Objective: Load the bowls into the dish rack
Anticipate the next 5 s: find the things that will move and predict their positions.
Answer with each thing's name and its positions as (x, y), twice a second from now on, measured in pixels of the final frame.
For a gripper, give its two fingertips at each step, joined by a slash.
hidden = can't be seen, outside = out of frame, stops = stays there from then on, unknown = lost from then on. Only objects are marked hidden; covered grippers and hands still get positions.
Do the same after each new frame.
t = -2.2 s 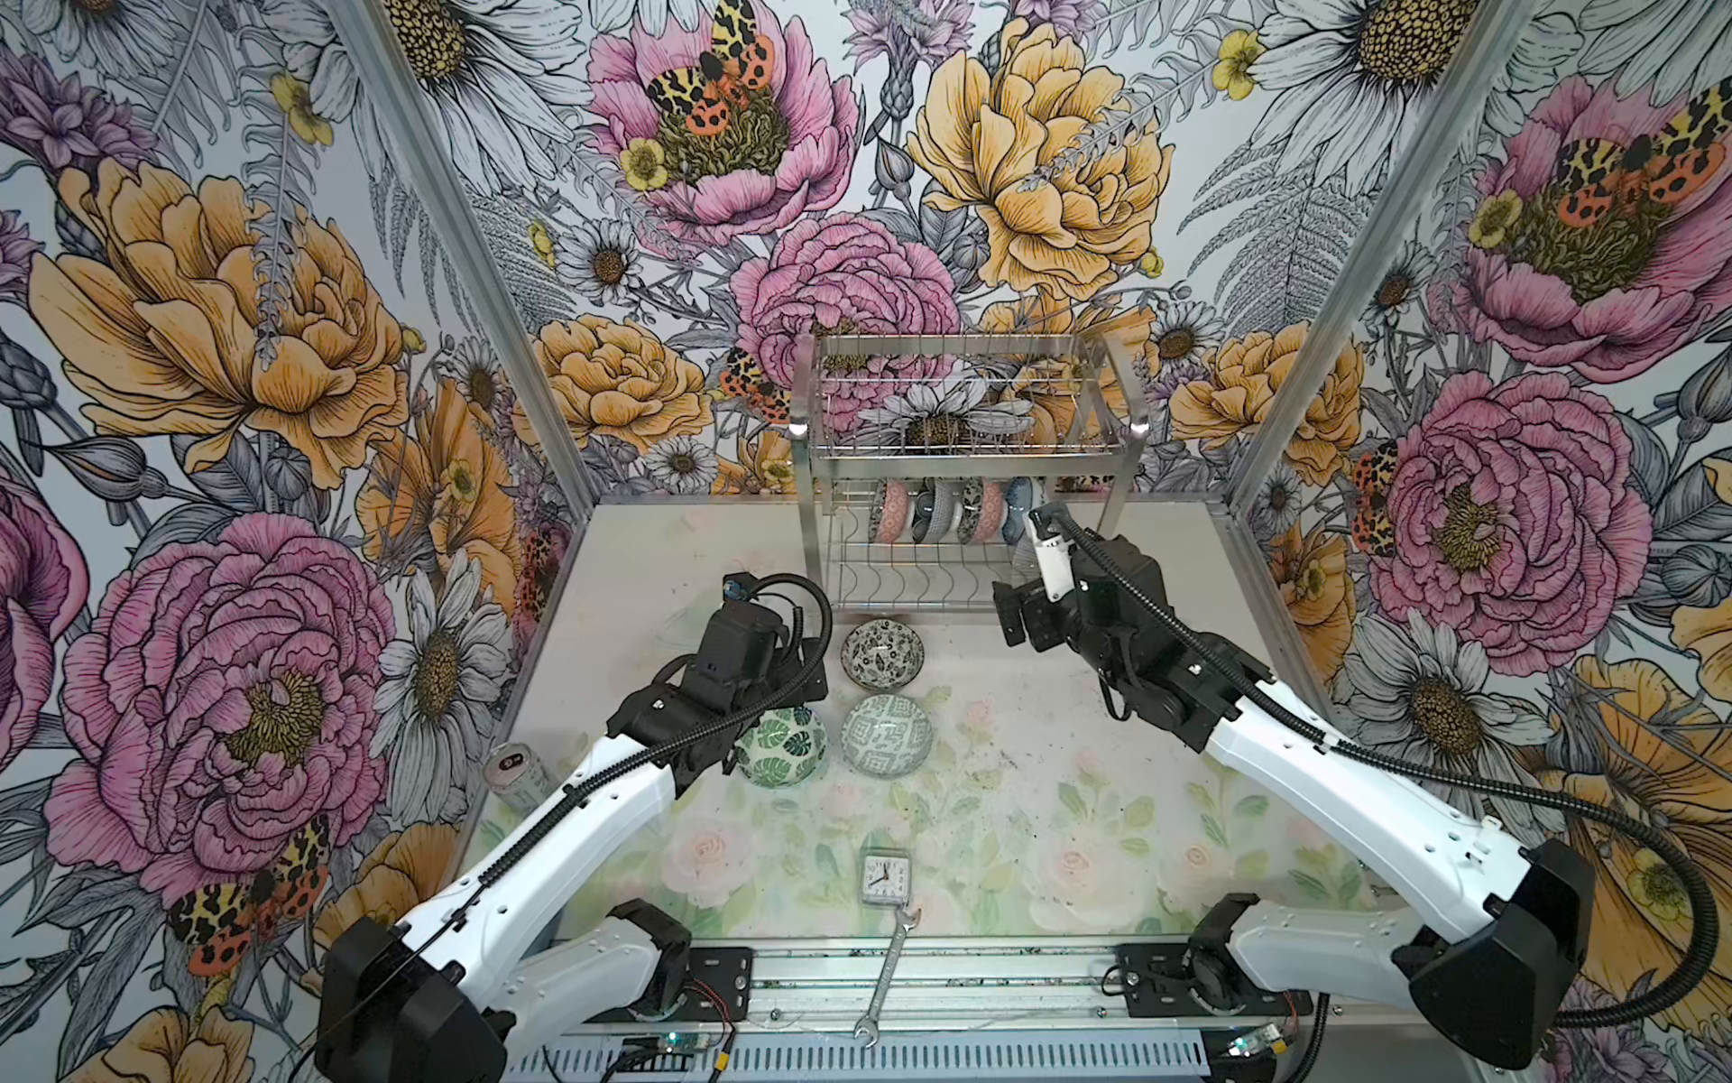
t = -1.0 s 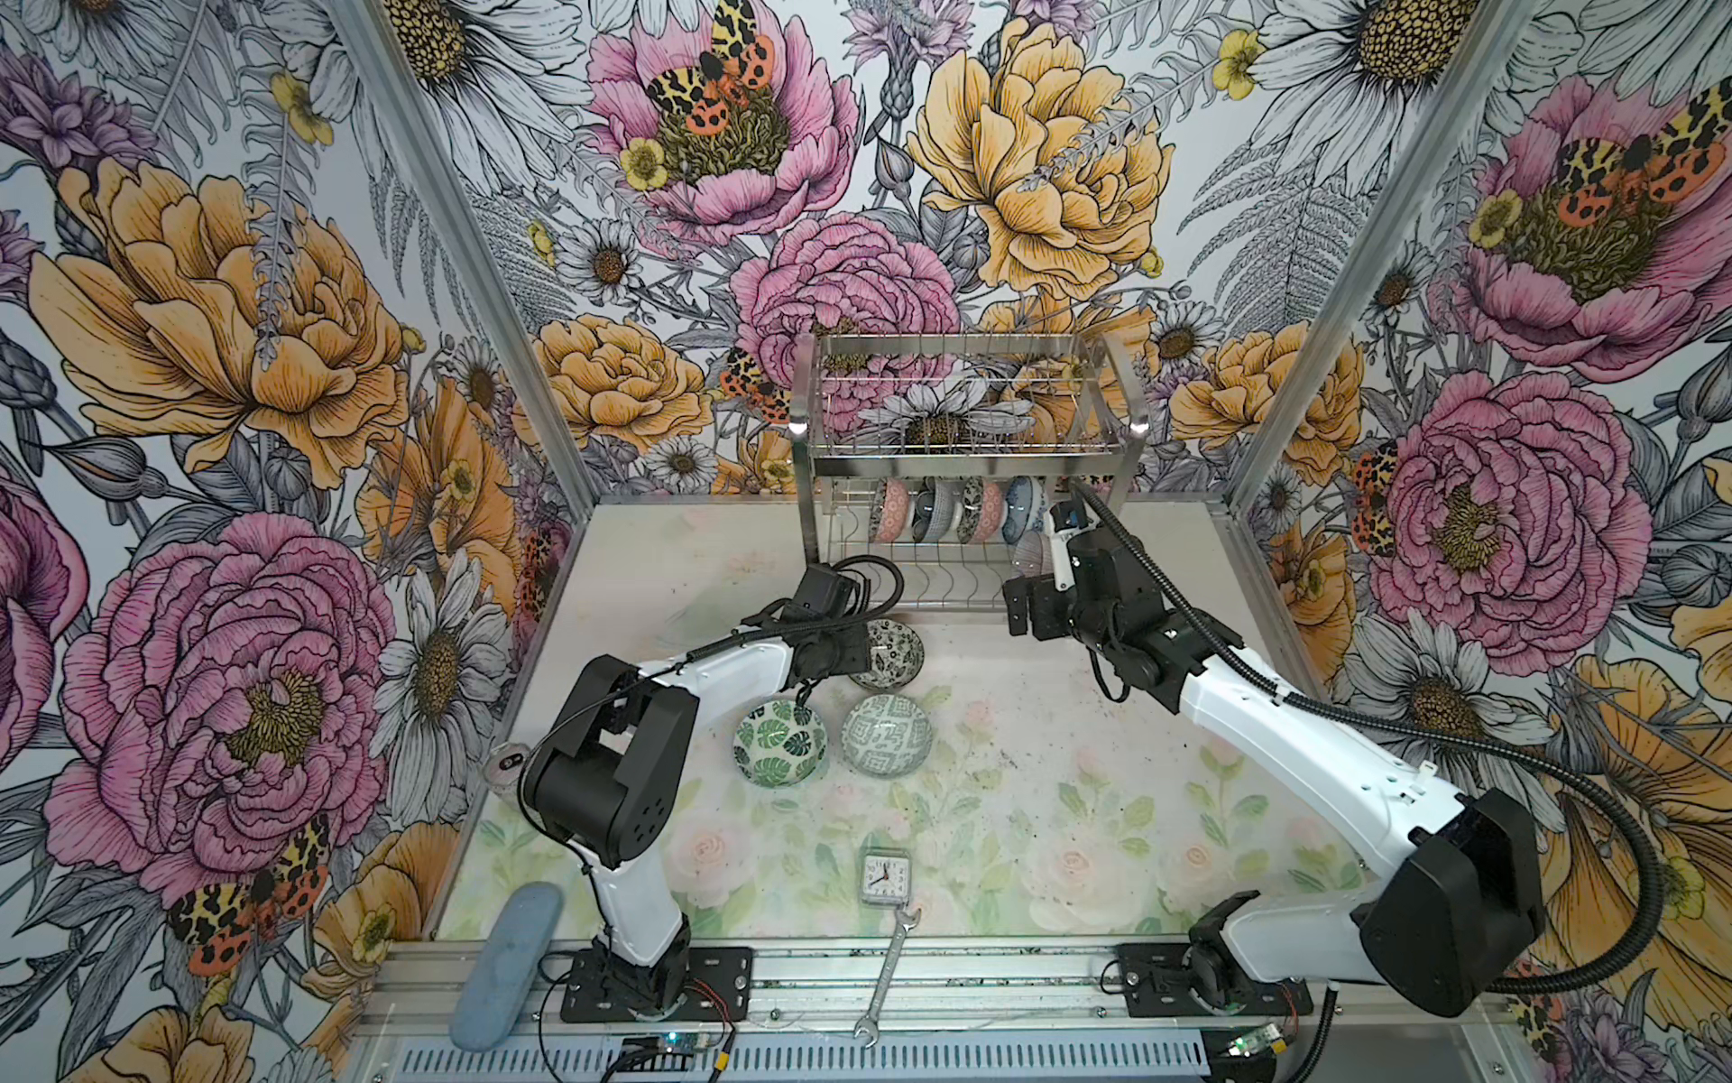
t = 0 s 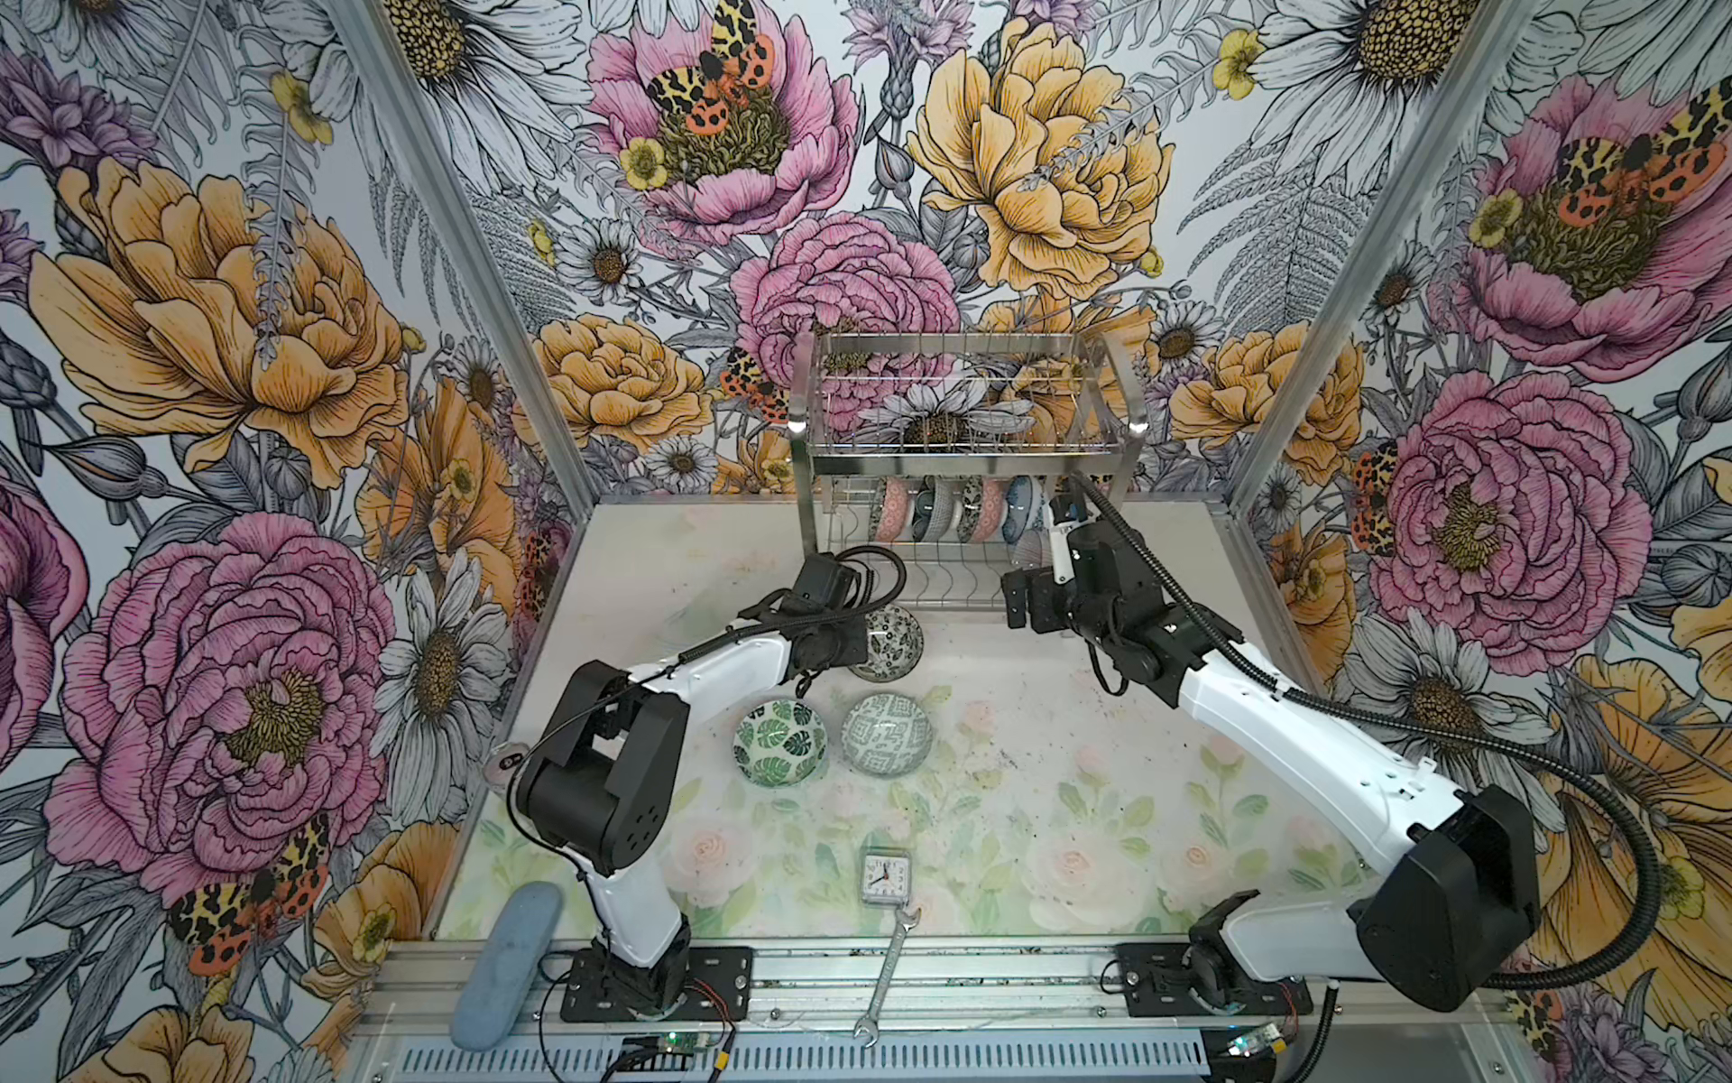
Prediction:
black and white patterned bowl: (882, 644) (900, 614) (927, 604) (937, 603) (948, 600) hidden hidden hidden hidden hidden hidden
left gripper: (852, 644)/(863, 653) (871, 620)/(881, 628) (897, 612)/(908, 620) (904, 610)/(918, 619) (873, 593)/(903, 606) (797, 603)/(827, 616) (775, 618)/(805, 631) (768, 623)/(798, 636) stops
right gripper: (1009, 577)/(1042, 571) (985, 580)/(1020, 574) (957, 585)/(987, 579) (967, 585)/(985, 580) (975, 586)/(986, 583) (977, 584)/(988, 578) (980, 572)/(991, 566) (985, 560)/(996, 555) stops

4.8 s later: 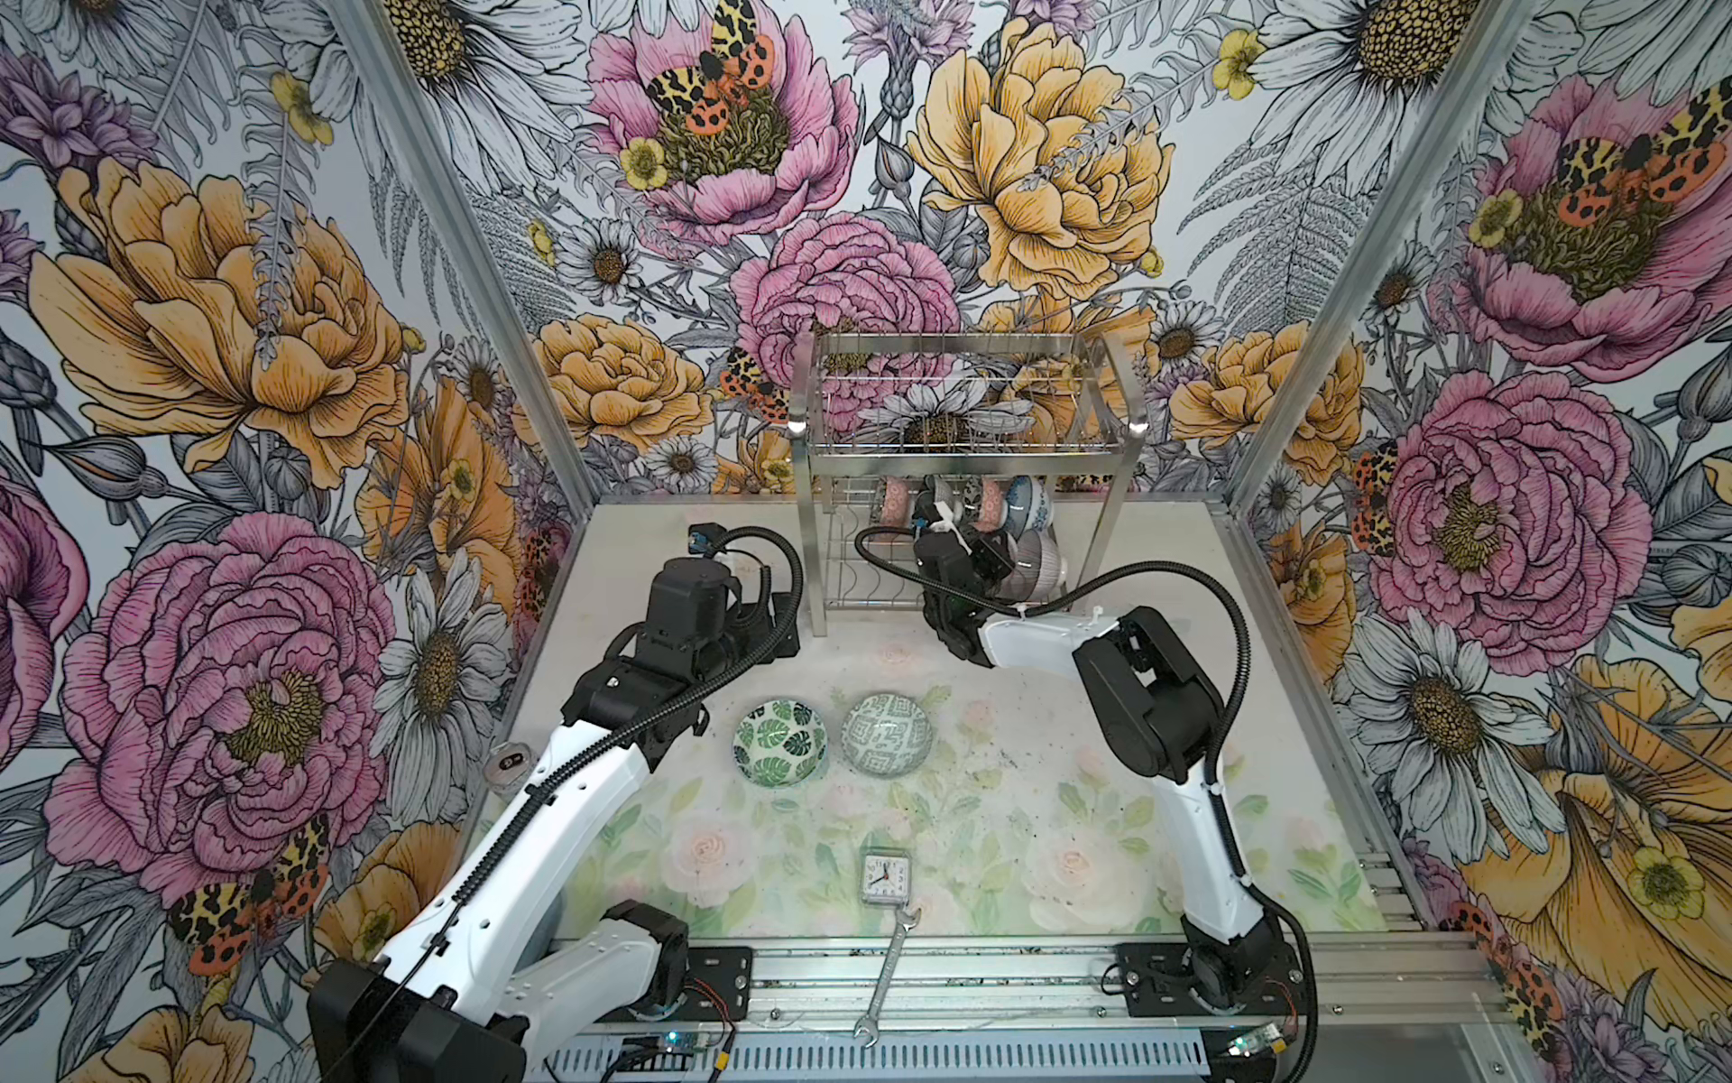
green leaf patterned bowl: (779, 742) (779, 742) (779, 742) (779, 742) (779, 742) (779, 742) (790, 744) (784, 751) (812, 692) (876, 655) (903, 632)
left gripper: (766, 628)/(796, 642) (761, 636)/(793, 647) (757, 689)/(788, 702) (750, 742)/(779, 755) (750, 756)/(776, 769) (750, 760)/(772, 773) (756, 759)/(773, 770) (751, 765)/(765, 773) (778, 712)/(789, 720) (843, 675)/(854, 683) (873, 651)/(884, 660)
right gripper: (974, 563)/(999, 555) (980, 560)/(1007, 550) (971, 582)/(1000, 571) (985, 582)/(1018, 579) (988, 588)/(1021, 585) (992, 588)/(1025, 585) (993, 588)/(1026, 585) (991, 590)/(1023, 587) (986, 588)/(1021, 585) (953, 603)/(992, 598) (925, 615)/(959, 608)

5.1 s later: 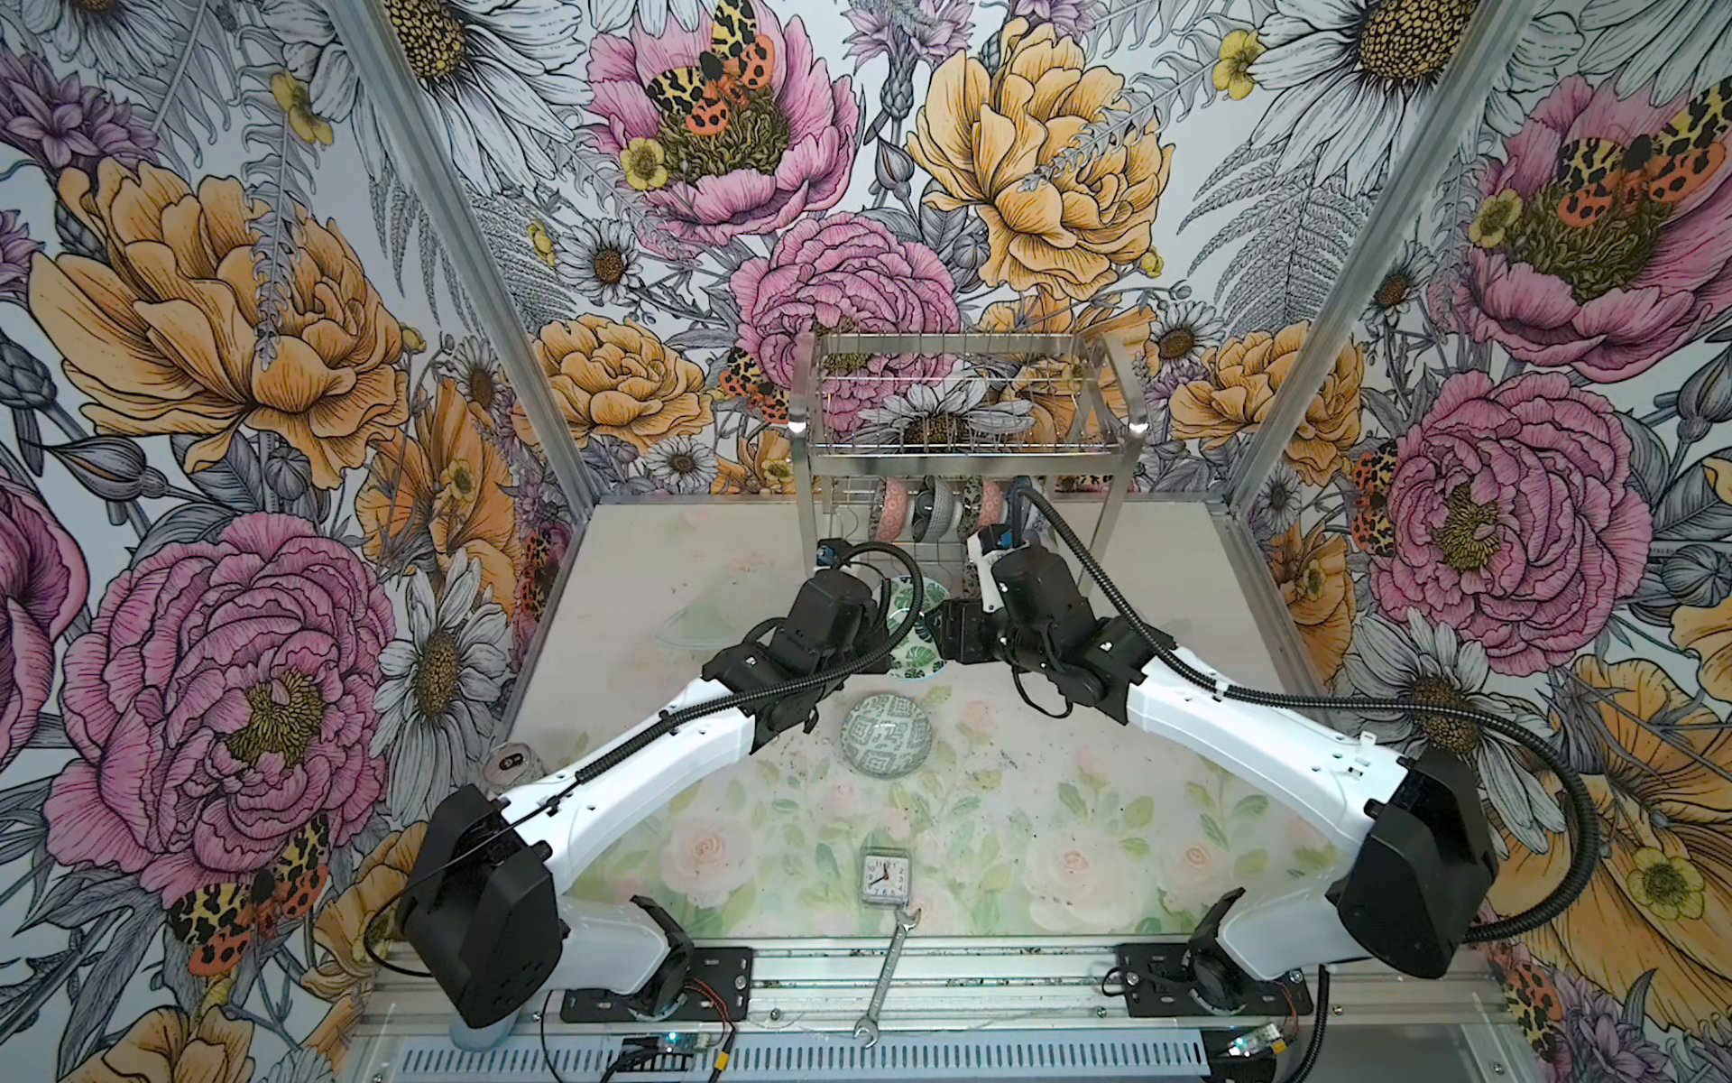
green leaf patterned bowl: (907, 628) (907, 628) (909, 625) (916, 623) (936, 615) (955, 588) hidden hidden hidden hidden hidden
left gripper: (877, 647)/(888, 655) (877, 647)/(888, 655) (880, 644)/(890, 653) (880, 635)/(906, 648) (831, 623)/(861, 636) (796, 644)/(825, 658) (793, 647)/(823, 661) (788, 653)/(817, 666) stops
right gripper: (920, 617)/(953, 609) (931, 615)/(953, 609) (942, 615)/(953, 609) (946, 612)/(957, 607) (961, 609)/(971, 604) (961, 588)/(971, 582) (953, 571)/(964, 566) (950, 558)/(961, 552) stops

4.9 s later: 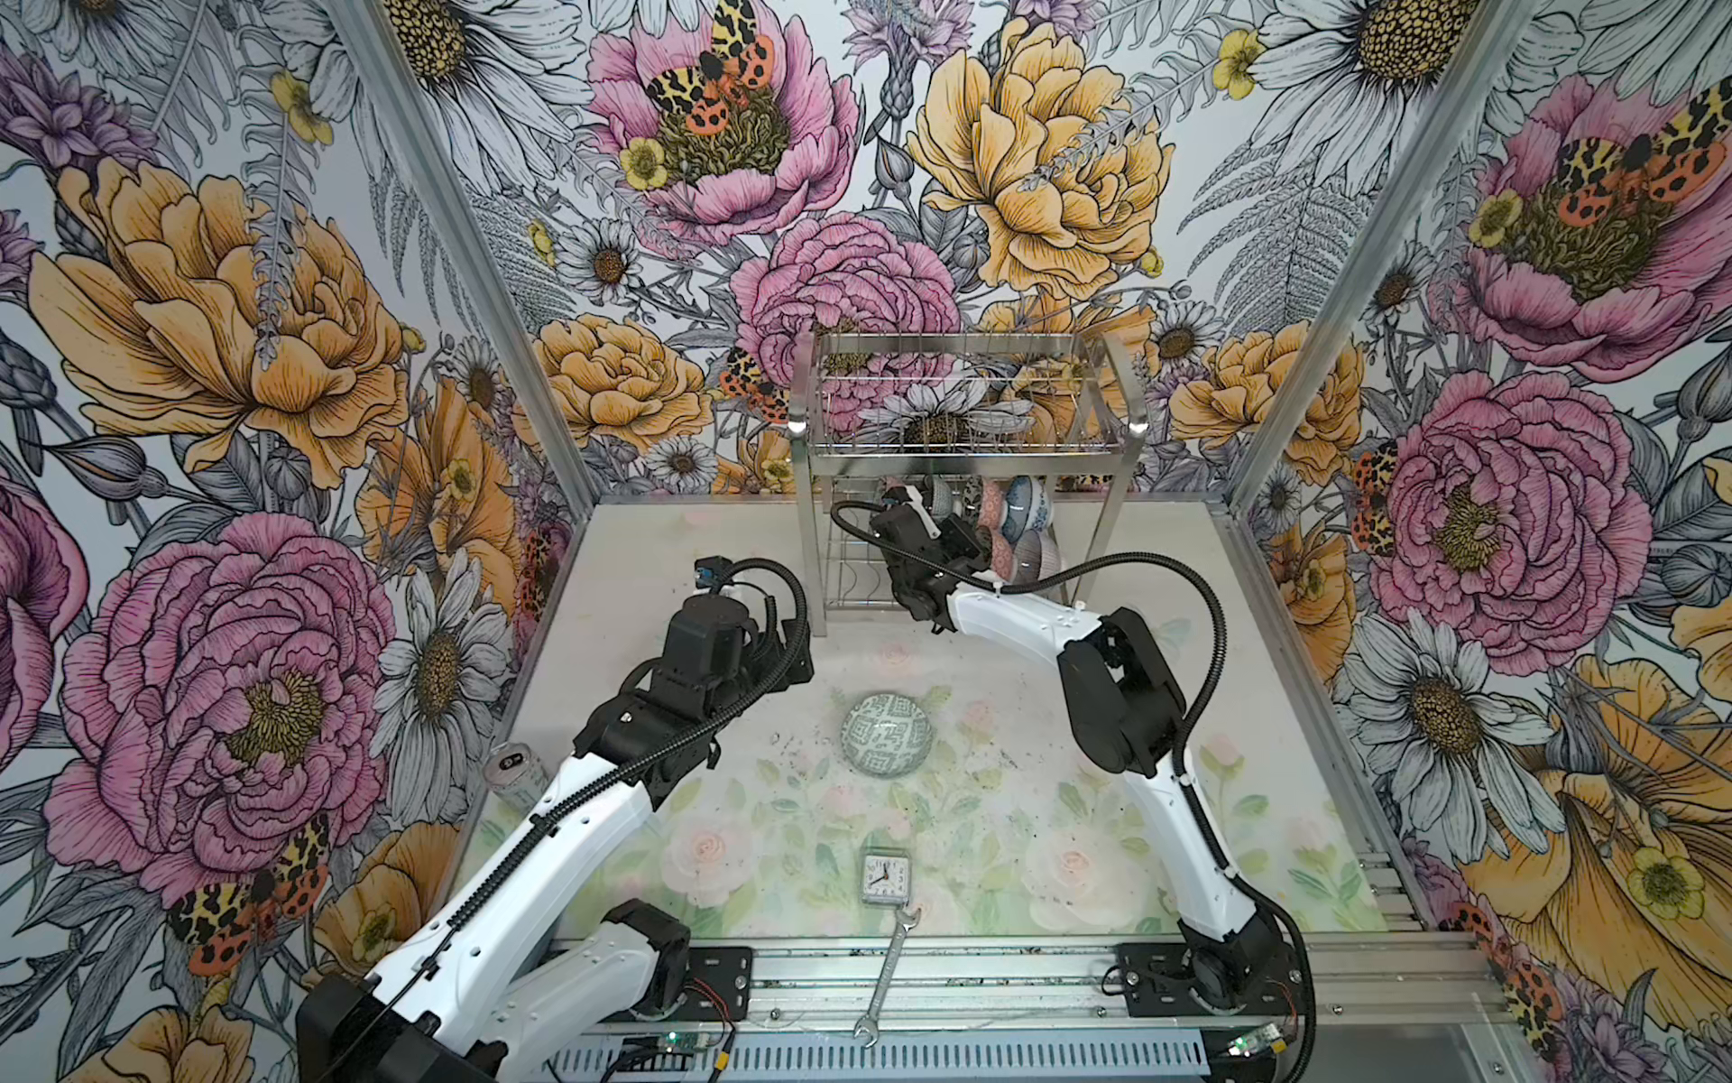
pale grey-green patterned bowl: (885, 734) (885, 734) (885, 734) (885, 734) (885, 734) (885, 734) (885, 734) (885, 734) (892, 748) (888, 679) (888, 634)
left gripper: (782, 655)/(812, 669) (777, 658)/(806, 671) (777, 658)/(806, 671) (777, 658)/(806, 671) (787, 671)/(817, 685) (817, 702)/(844, 718) (855, 741)/(877, 760) (858, 749)/(875, 766) (860, 755)/(874, 764) (854, 697)/(865, 705) (857, 655)/(868, 663)
right gripper: (944, 552)/(955, 547) (939, 558)/(955, 550) (934, 560)/(958, 550) (941, 558)/(968, 547) (930, 571)/(959, 559) (941, 587)/(970, 575) (961, 596)/(993, 587) (963, 600)/(996, 592) (966, 601)/(998, 593) (964, 599)/(999, 593) (921, 610)/(959, 602)

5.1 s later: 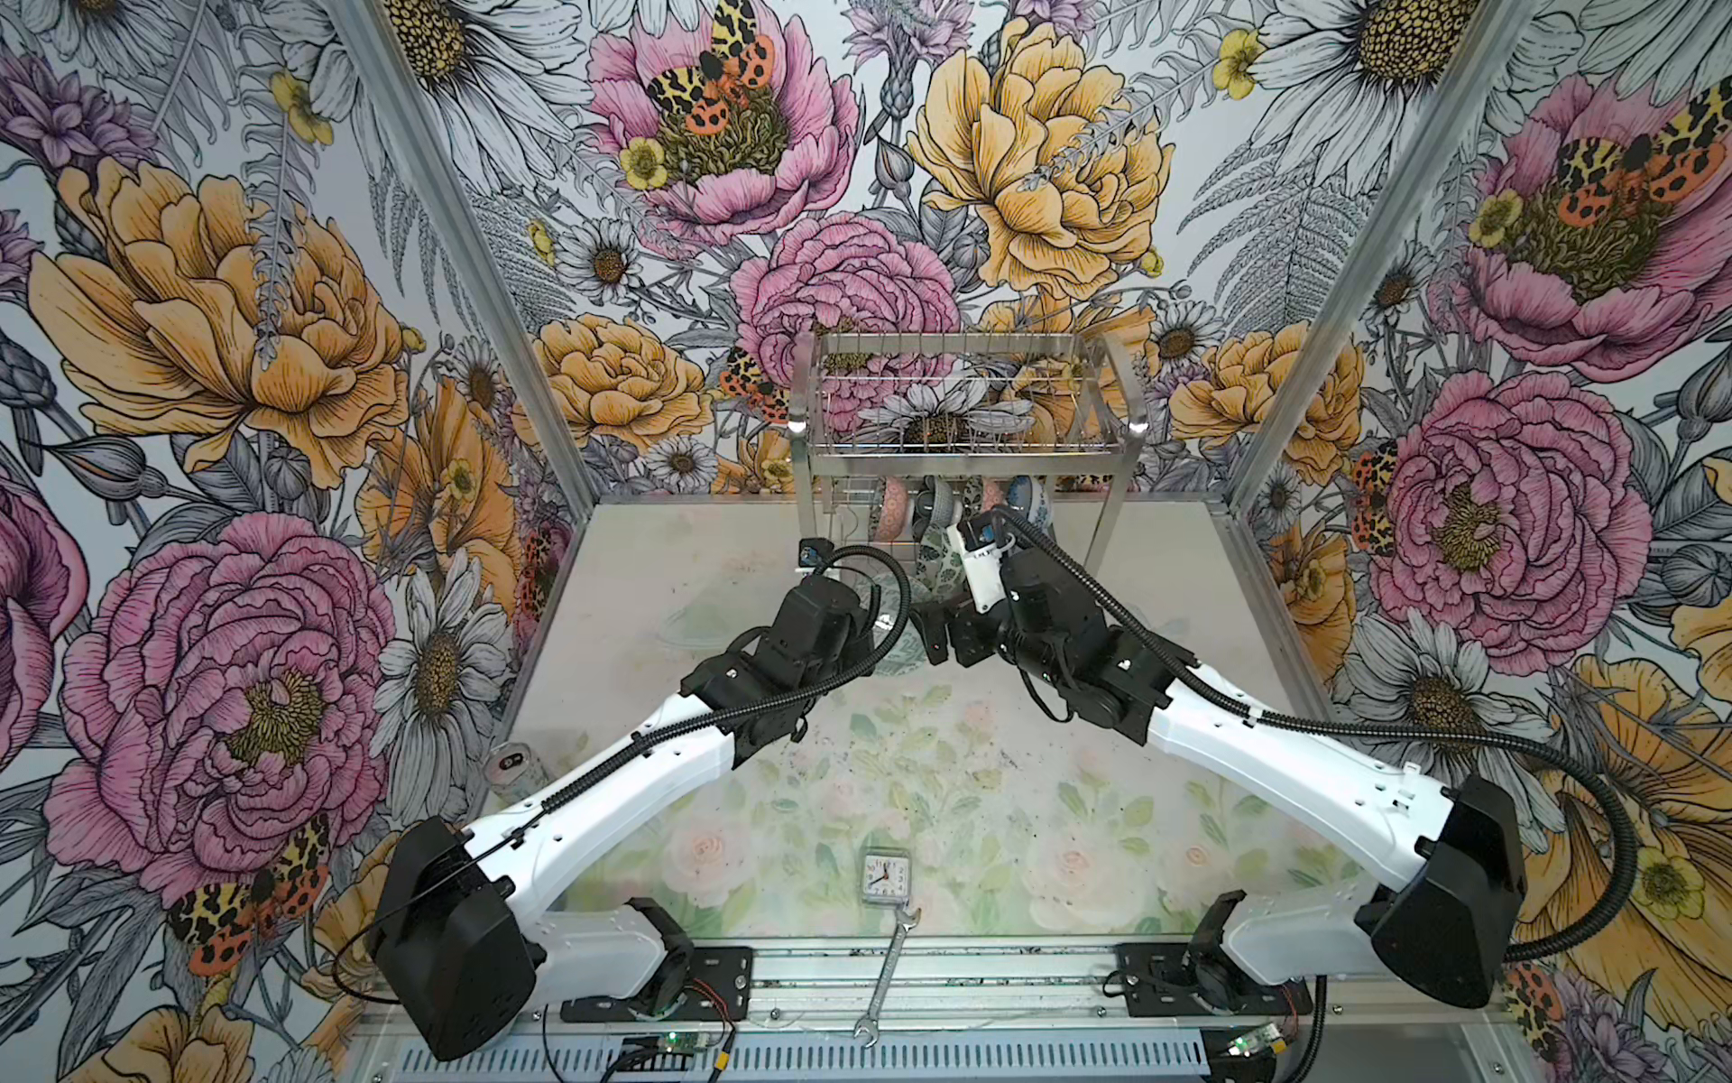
pale grey-green patterned bowl: (888, 628) (890, 620) (893, 620) (891, 619) (907, 612) (914, 601) (920, 583) (920, 573) hidden hidden hidden
left gripper: (858, 650)/(869, 658) (863, 642)/(874, 650) (855, 636)/(874, 650) (832, 645)/(859, 661) (806, 647)/(836, 660) (743, 649)/(777, 659) (718, 649)/(753, 656) (698, 640)/(736, 646) stops
right gripper: (915, 612)/(953, 604) (912, 612)/(936, 604) (917, 604)/(931, 598) (913, 606)/(927, 601) (931, 601)/(941, 596) (926, 595)/(937, 589) (921, 581)/(932, 576) (915, 572)/(926, 567) (900, 560)/(911, 554) (889, 552)/(901, 547) (887, 552)/(901, 546)

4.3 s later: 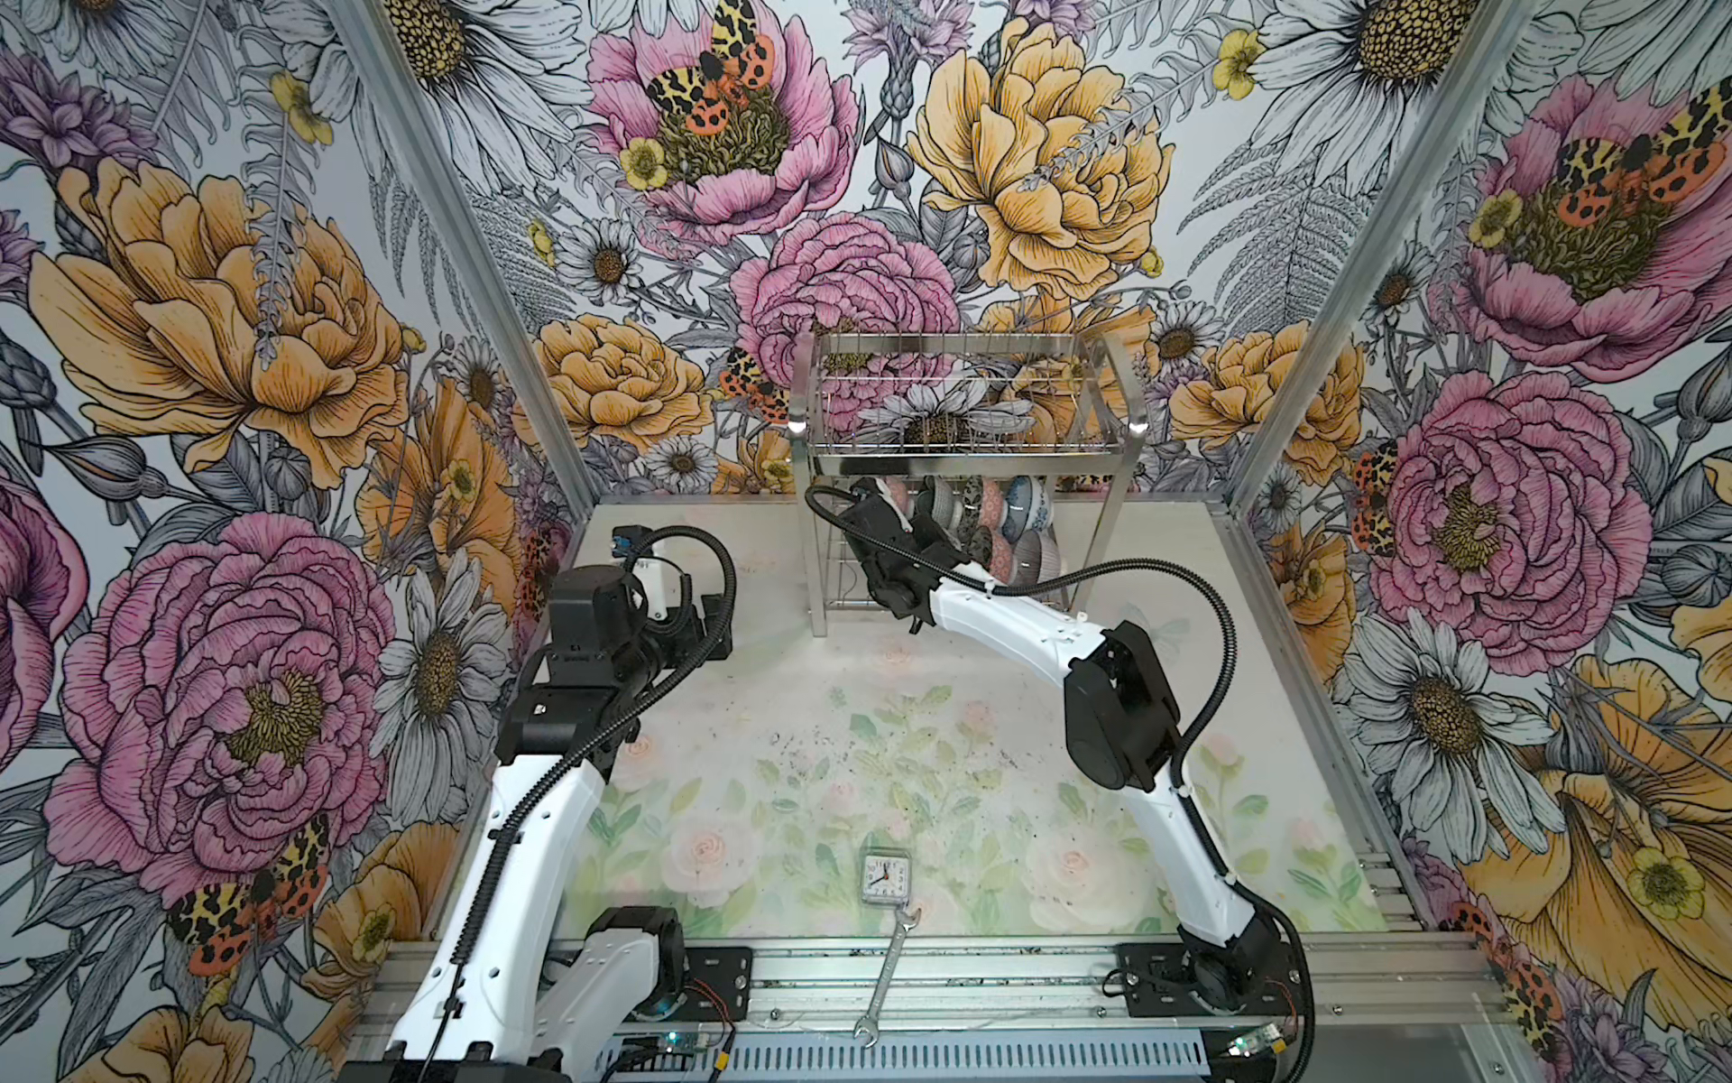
left gripper: (693, 639)/(731, 644) (691, 638)/(729, 643) (689, 637)/(727, 643) (687, 636)/(725, 642) (687, 636)/(725, 642) (688, 636)/(726, 642) (689, 636)/(727, 642) (692, 636)/(731, 641) (704, 634)/(747, 635) (678, 640)/(719, 638) (660, 626)/(698, 623)
right gripper: (890, 552)/(901, 547) (888, 552)/(901, 546) (885, 552)/(901, 545) (882, 552)/(901, 544) (877, 559)/(901, 549) (876, 566)/(903, 554) (879, 572)/(908, 559) (917, 585)/(948, 574) (1091, 628)/(1130, 626) (1132, 629)/(1171, 630) (1137, 623)/(1174, 625)

